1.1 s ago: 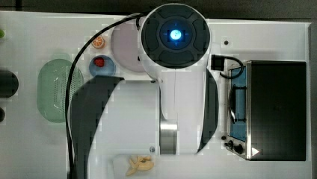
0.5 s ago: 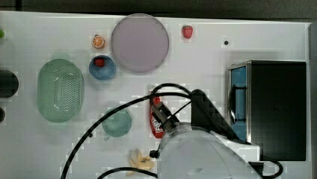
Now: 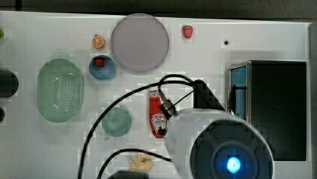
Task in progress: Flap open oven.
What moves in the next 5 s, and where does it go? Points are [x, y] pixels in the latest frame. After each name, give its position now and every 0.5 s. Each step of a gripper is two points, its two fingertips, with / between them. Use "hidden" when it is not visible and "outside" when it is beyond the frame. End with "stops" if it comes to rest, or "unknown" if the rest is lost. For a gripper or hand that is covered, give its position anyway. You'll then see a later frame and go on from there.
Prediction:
blue oven door with black handle: [238, 103] [238, 103] [238, 103] [238, 103] [238, 103] [238, 103] [238, 103] [231, 103] [222, 103] [214, 102] [211, 102]
gripper: [181, 130]/[175, 121] [194, 127]/[187, 118] [223, 112]/[215, 106] [243, 112]/[235, 110] [253, 116]/[246, 115] [248, 111]/[239, 110] [244, 109]/[237, 108] [232, 106]/[224, 106] [214, 102]/[207, 103] [199, 106]/[193, 107] [193, 107]/[188, 108]

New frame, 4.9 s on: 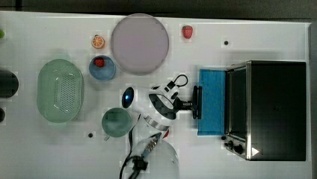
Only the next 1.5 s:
gripper: [194, 107]/[189, 108] [193, 107]/[187, 107] [185, 95]/[179, 91] [194, 96]/[188, 88]

